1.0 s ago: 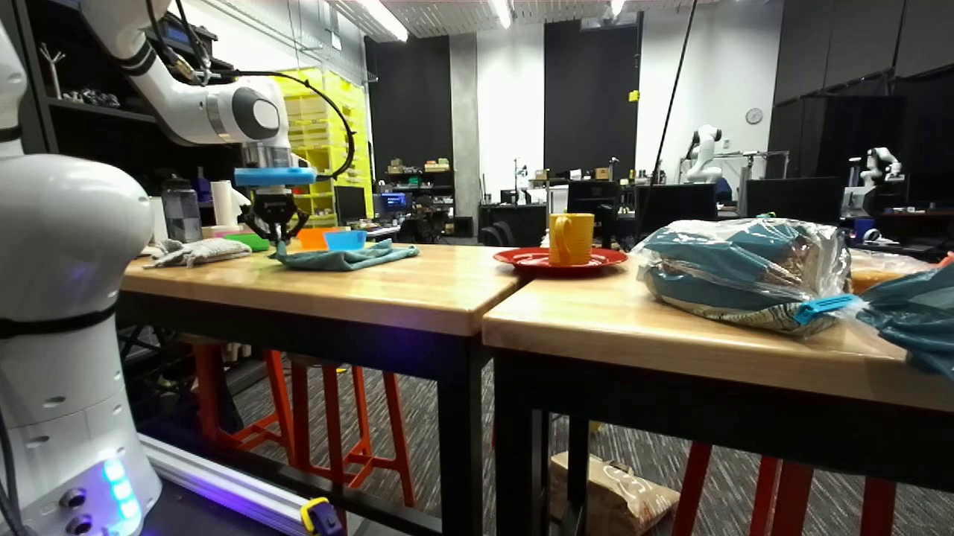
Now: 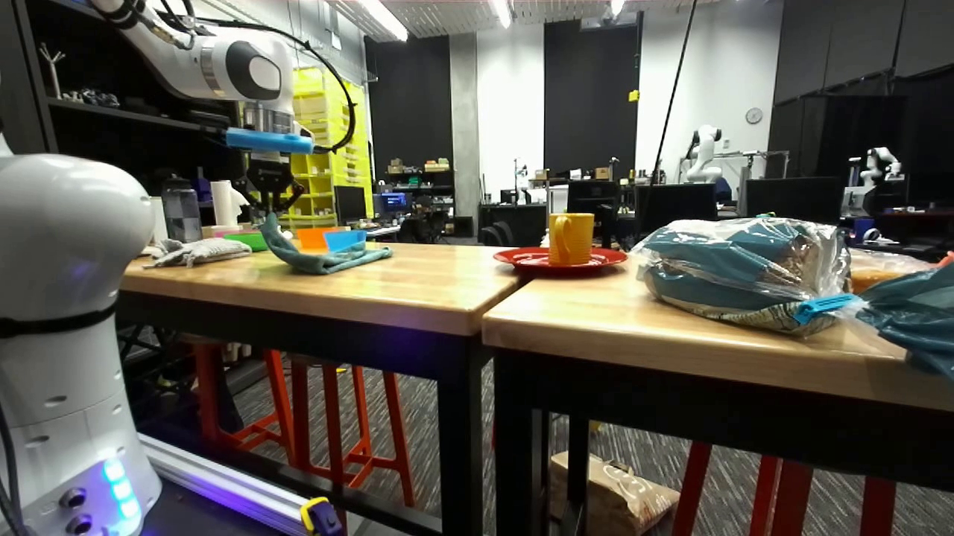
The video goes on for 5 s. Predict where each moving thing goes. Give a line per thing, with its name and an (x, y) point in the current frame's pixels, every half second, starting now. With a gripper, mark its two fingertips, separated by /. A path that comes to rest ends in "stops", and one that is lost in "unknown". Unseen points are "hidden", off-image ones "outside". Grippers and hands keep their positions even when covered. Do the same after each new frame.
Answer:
teal cloth: (317, 256) (326, 254) (336, 253) (345, 253) stops
gripper: (273, 231)/(270, 231) (308, 223)/(305, 223) (332, 226)/(329, 226) (353, 239)/(350, 239) (373, 236)/(357, 237) (388, 220)/(353, 223) (368, 221)/(341, 222) (355, 229)/(351, 229) (356, 236)/(355, 236) (366, 245)/(365, 245) (384, 243)/(384, 243)

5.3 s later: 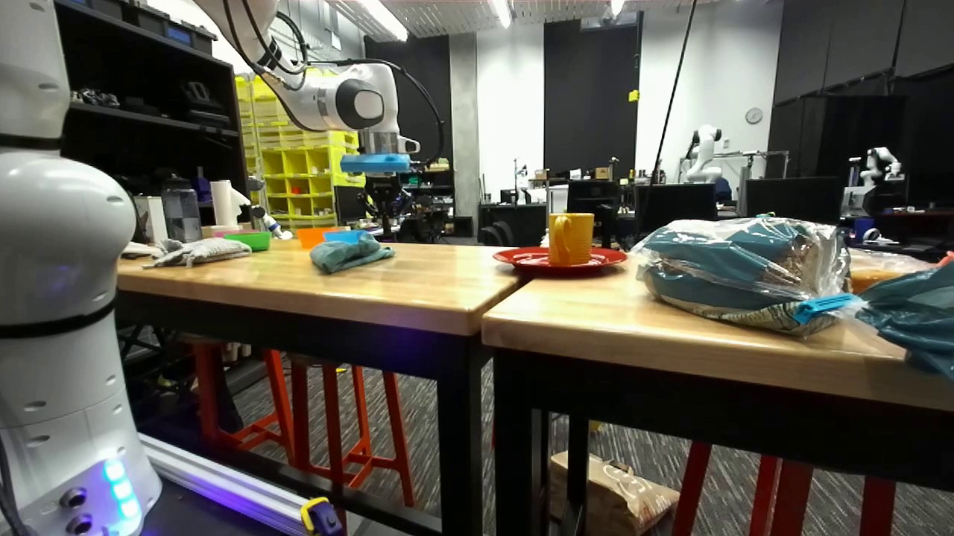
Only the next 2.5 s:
gripper: (387, 235)/(387, 235) (364, 225)/(360, 225) (352, 229)/(329, 224) (349, 231)/(310, 222) (335, 220)/(295, 211) (321, 209)/(278, 200)

